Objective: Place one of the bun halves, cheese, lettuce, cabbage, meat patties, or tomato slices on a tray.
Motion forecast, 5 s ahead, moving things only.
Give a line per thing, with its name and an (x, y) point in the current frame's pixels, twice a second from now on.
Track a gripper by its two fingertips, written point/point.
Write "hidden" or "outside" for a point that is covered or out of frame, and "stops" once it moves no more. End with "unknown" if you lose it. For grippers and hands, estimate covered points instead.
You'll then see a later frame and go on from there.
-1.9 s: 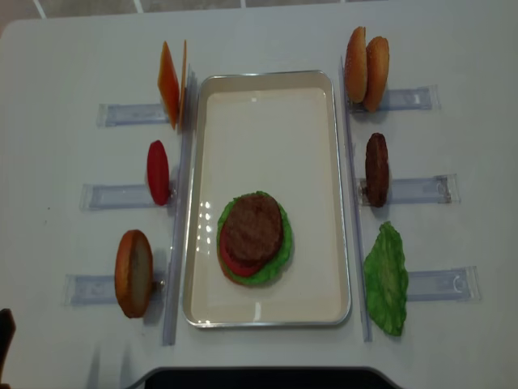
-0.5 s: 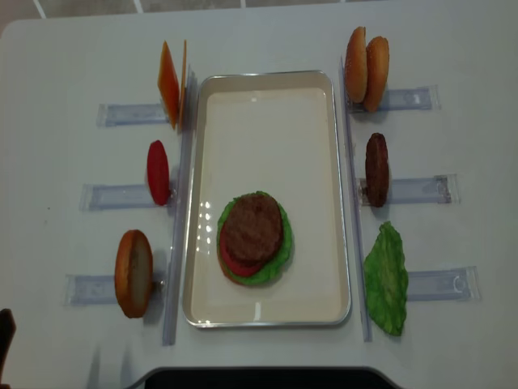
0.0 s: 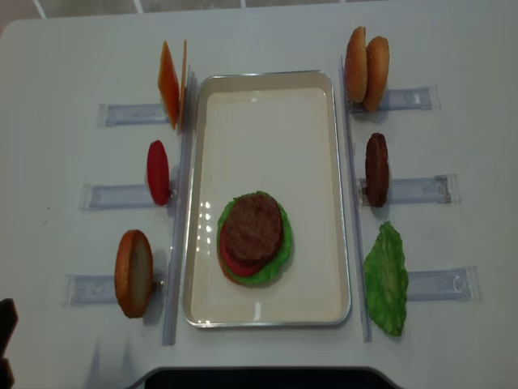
black robot gripper: outside outside (5, 246)/(37, 233) (27, 163)/(58, 154) (46, 95)/(76, 88) (62, 49)/(90, 43) (94, 48)/(121, 44) (122, 53)/(149, 49) (142, 61)/(170, 59) (163, 70)/(191, 69) (174, 80)/(202, 79)

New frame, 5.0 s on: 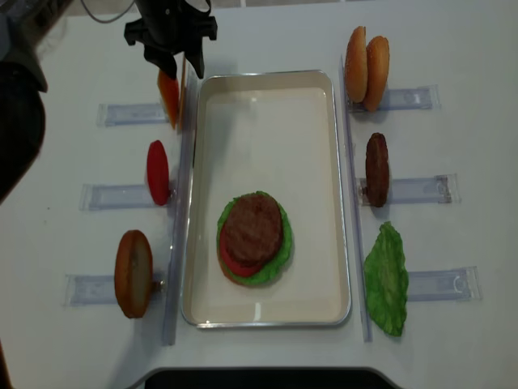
orange cheese slice: (183, 86) (183, 86) (184, 74) (185, 52) (177, 20) (154, 53) (125, 127) (122, 163) (196, 181) (239, 177) (265, 166)
black robot gripper: (174, 79)/(202, 79) (175, 84)/(202, 83) (179, 71)/(195, 70) (183, 45)/(188, 45) (174, 11)/(179, 10) (149, 47)/(154, 46) (121, 124)/(126, 121) (119, 161)/(125, 157) (193, 180)/(199, 176) (236, 175)/(242, 171) (261, 164)/(265, 159)

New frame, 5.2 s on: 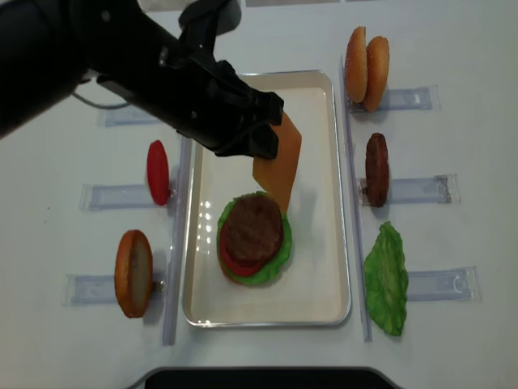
orange cheese slice: (277, 160) (259, 176) (242, 191) (246, 202) (250, 213) (247, 217) (247, 215) (252, 216) (256, 219) (253, 231) (248, 223)
black robot gripper: (273, 158)/(277, 153) (255, 173)/(257, 173) (236, 189)/(236, 194) (241, 197)/(241, 202) (246, 208)/(246, 213) (243, 213)/(243, 218) (244, 211)/(244, 215) (248, 211)/(248, 215) (252, 214)/(251, 219) (246, 225)/(246, 230) (242, 218)/(242, 223)

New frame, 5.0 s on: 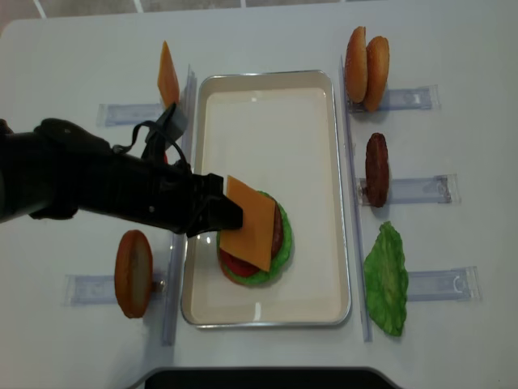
orange cheese slice: (248, 223) (245, 228) (244, 232) stops
black robot gripper: (242, 218)/(242, 223) (239, 209)/(228, 221) (233, 188)/(211, 205) (207, 166)/(181, 179) (154, 149)/(125, 148) (76, 142)/(46, 145) (47, 144)/(15, 147) (34, 146)/(1, 148) outside outside outside

